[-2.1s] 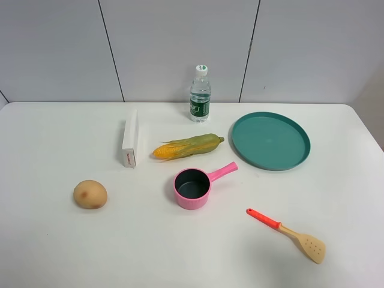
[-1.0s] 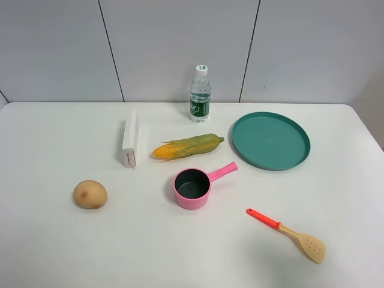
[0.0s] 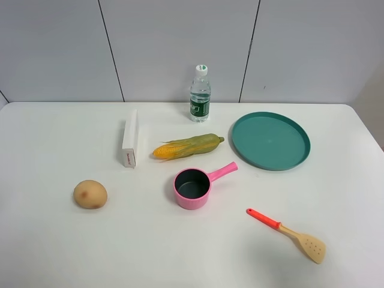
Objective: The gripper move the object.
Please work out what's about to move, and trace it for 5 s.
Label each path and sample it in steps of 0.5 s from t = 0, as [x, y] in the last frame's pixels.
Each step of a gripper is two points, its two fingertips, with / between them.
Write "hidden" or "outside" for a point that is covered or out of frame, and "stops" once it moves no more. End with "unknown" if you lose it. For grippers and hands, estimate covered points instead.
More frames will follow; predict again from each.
black robot gripper: outside [63, 125]/[64, 113] [110, 139]/[112, 128] [168, 159]/[173, 149] [184, 172]/[190, 163] [188, 180]/[195, 171] [186, 191]/[196, 185] [183, 199]/[195, 193] [182, 199]/[194, 192] [182, 196]/[193, 191] [182, 195]/[193, 190]

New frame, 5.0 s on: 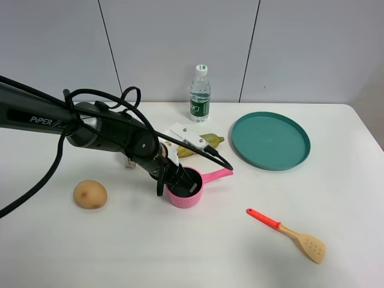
pink toy saucepan: [190, 186] [181, 171] [150, 148] [90, 121] [84, 122] [91, 128] [95, 132] stops
black robot gripper: [182, 194]/[193, 190] [171, 178]/[183, 174] [140, 152]/[151, 147] [83, 123]/[91, 114] [79, 121]/[87, 114] [86, 127]/[94, 121] [89, 132]/[97, 126] [89, 133]/[98, 126] [90, 132]/[98, 123] [90, 122]/[96, 112] [75, 77]/[78, 69]

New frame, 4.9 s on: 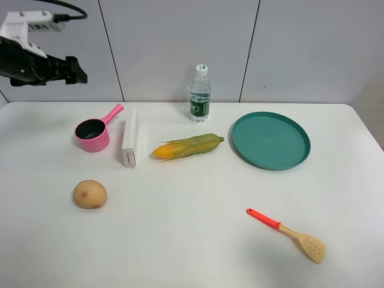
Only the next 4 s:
black robot gripper: [85, 83]/[87, 76] [29, 45]/[31, 34] outside outside outside outside outside outside outside

